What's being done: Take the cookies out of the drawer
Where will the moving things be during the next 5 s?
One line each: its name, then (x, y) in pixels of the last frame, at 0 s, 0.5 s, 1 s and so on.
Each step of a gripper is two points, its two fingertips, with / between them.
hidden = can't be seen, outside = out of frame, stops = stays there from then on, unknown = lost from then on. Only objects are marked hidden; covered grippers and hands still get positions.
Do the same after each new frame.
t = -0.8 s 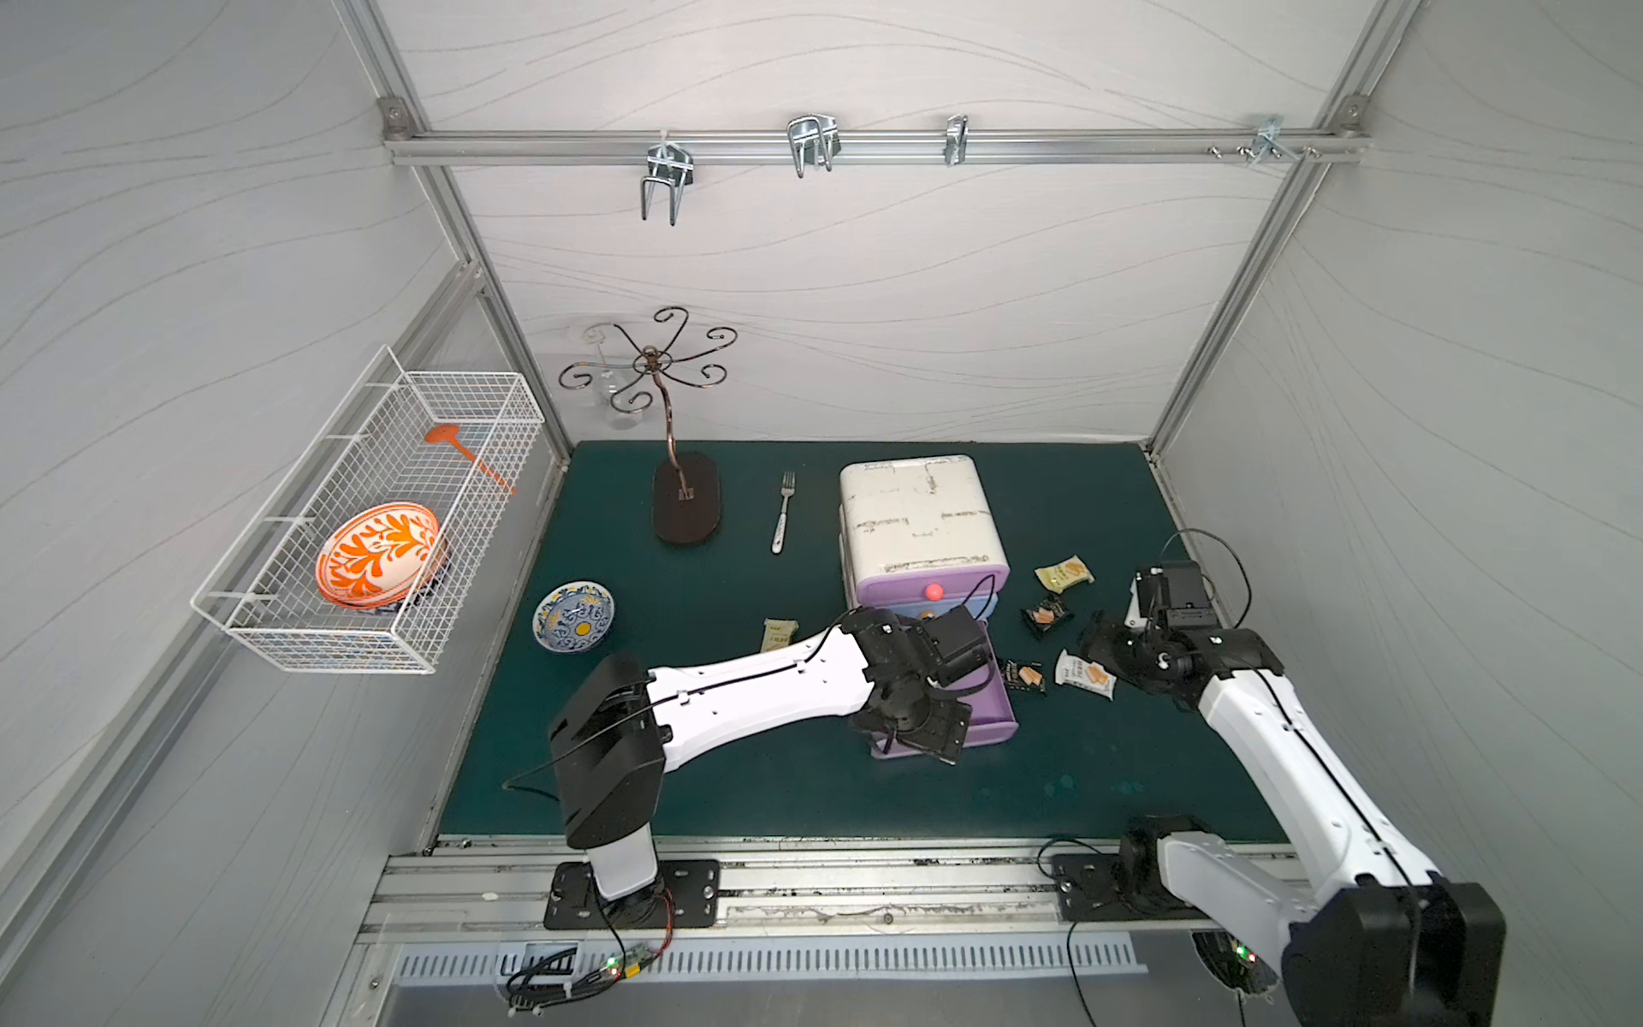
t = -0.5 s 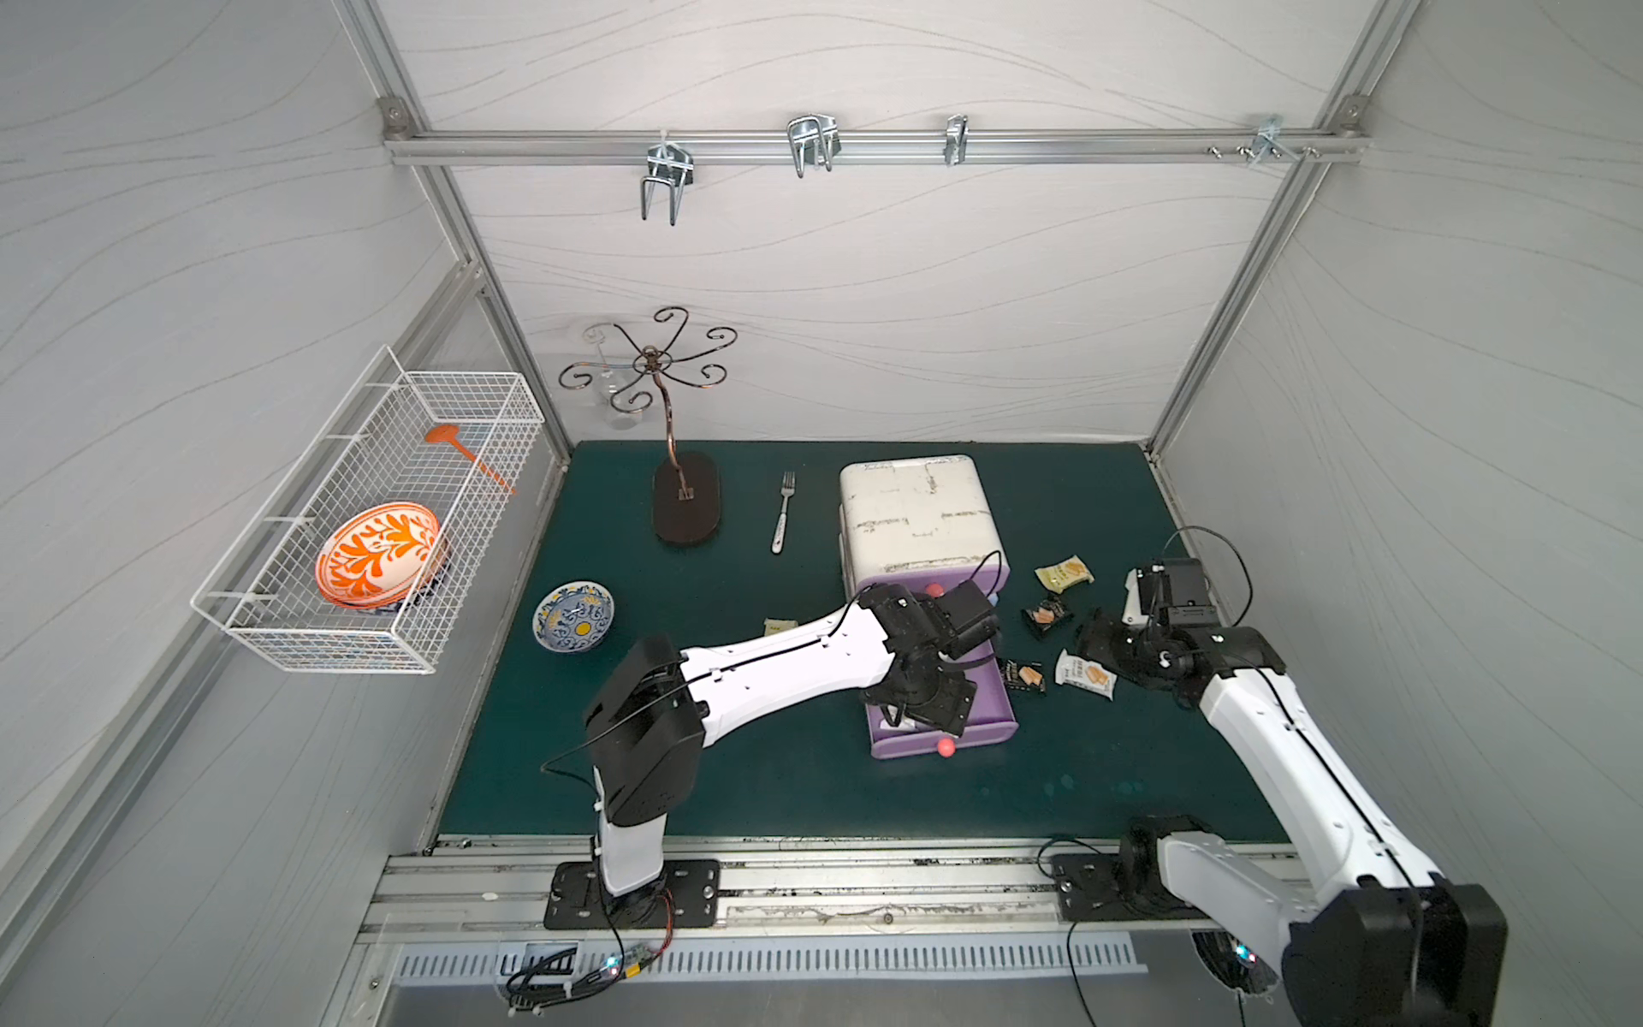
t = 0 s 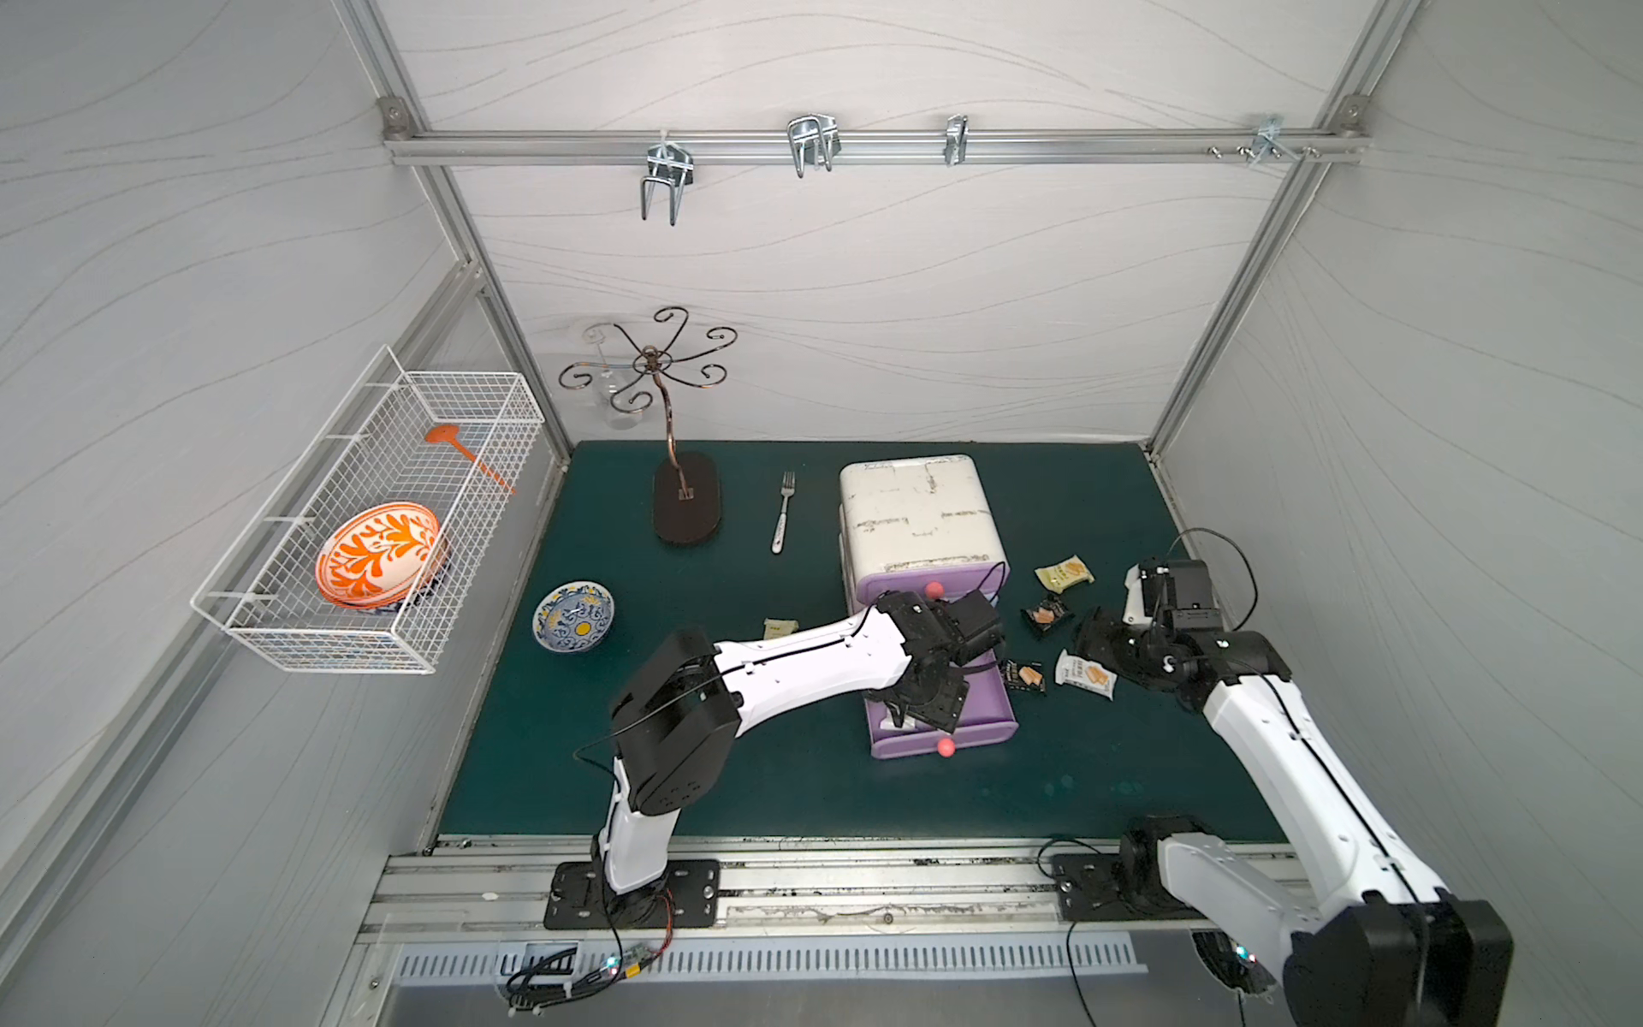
white cookie packet: (909, 716) (909, 716) (909, 716) hidden hidden hidden hidden hidden hidden hidden (806, 739)
robot's left gripper: (890, 692)/(940, 713) (888, 688)/(931, 703) (892, 681)/(931, 691) (898, 678)/(934, 686) (885, 681)/(922, 688) (884, 694)/(924, 700) (884, 707)/(924, 713) (892, 703)/(922, 708) (895, 700)/(919, 705) (908, 681)/(934, 687) (798, 713)/(826, 715)

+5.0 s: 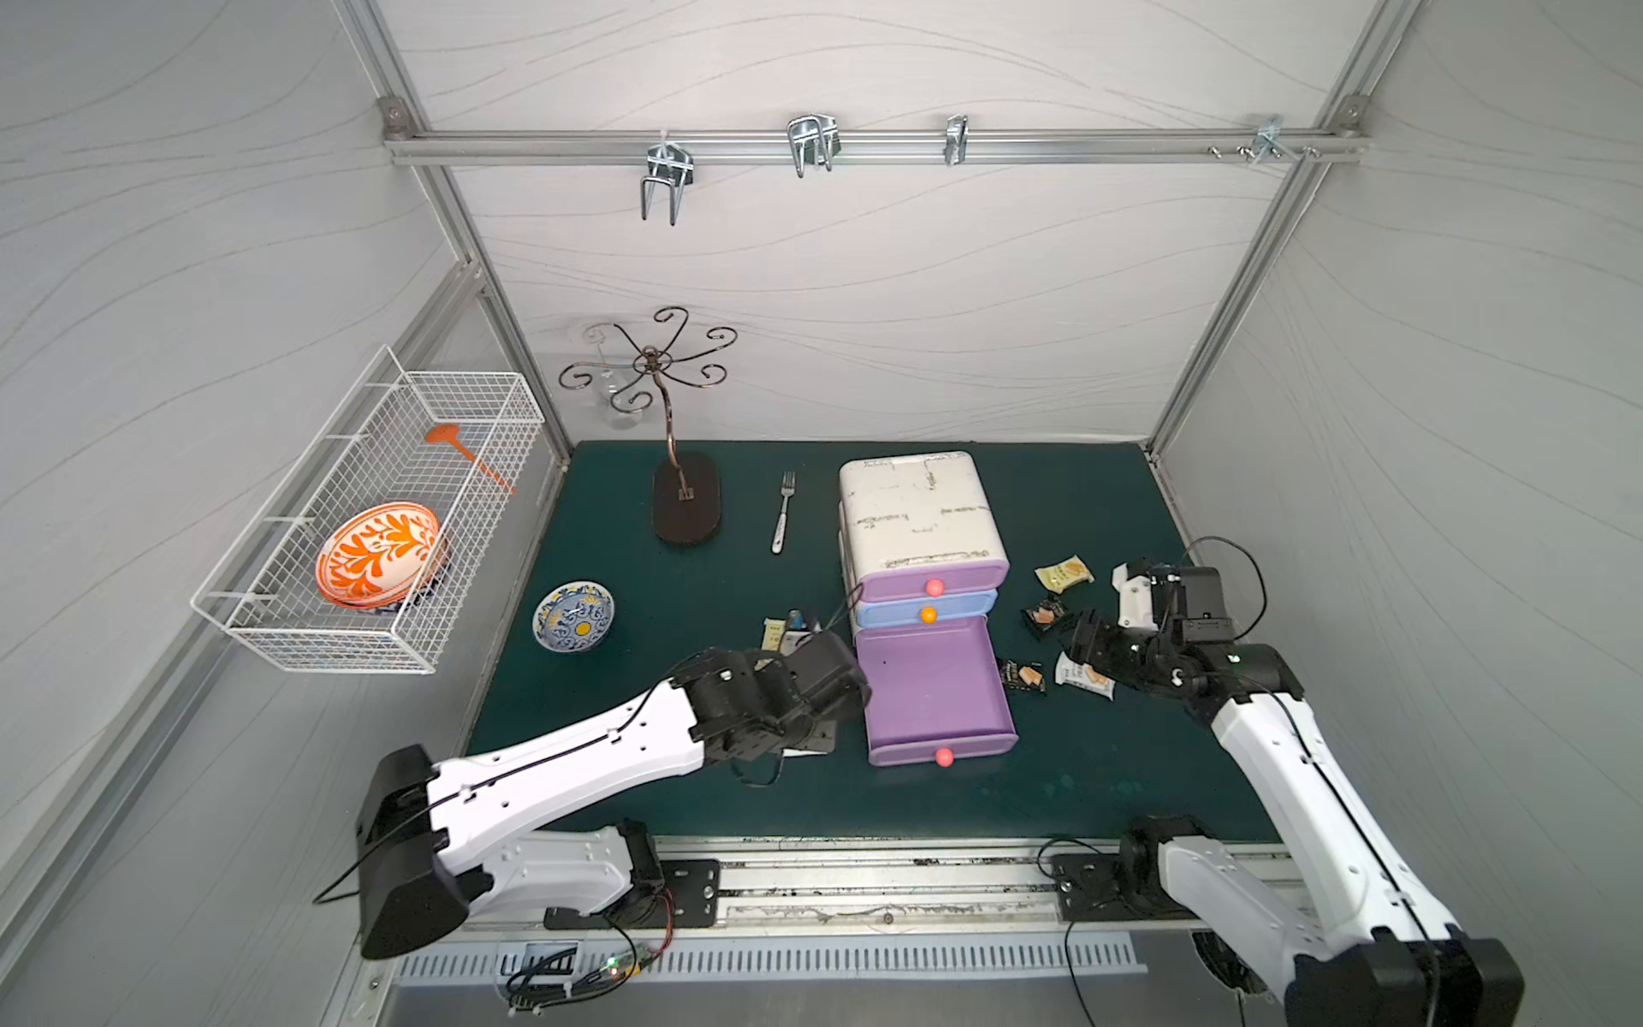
white cookie packet: (806, 739) (752, 739) stops
purple drawer with pink knob: (932, 693) (932, 693) (932, 693) (931, 682) (927, 662) (916, 600) (913, 582) stops
robot's left gripper: (798, 713)/(826, 715) (737, 730)/(772, 726) (768, 600)/(820, 594) (876, 491)/(923, 492) (870, 469)/(914, 470) (890, 468)/(929, 471) (891, 464)/(932, 466) (843, 472)/(906, 462) (610, 624)/(678, 599) (619, 622)/(677, 606) (615, 599)/(674, 583)
robot's right gripper: (1054, 635)/(1087, 650) (983, 766)/(994, 775) (971, 772)/(972, 772) (958, 752)/(958, 753) (951, 730)/(951, 731) (910, 657)/(910, 658) (901, 658)/(901, 659) (1011, 593)/(1043, 631) (1100, 581)/(1157, 615) (1075, 610)/(1136, 625) (1045, 576)/(1104, 581)

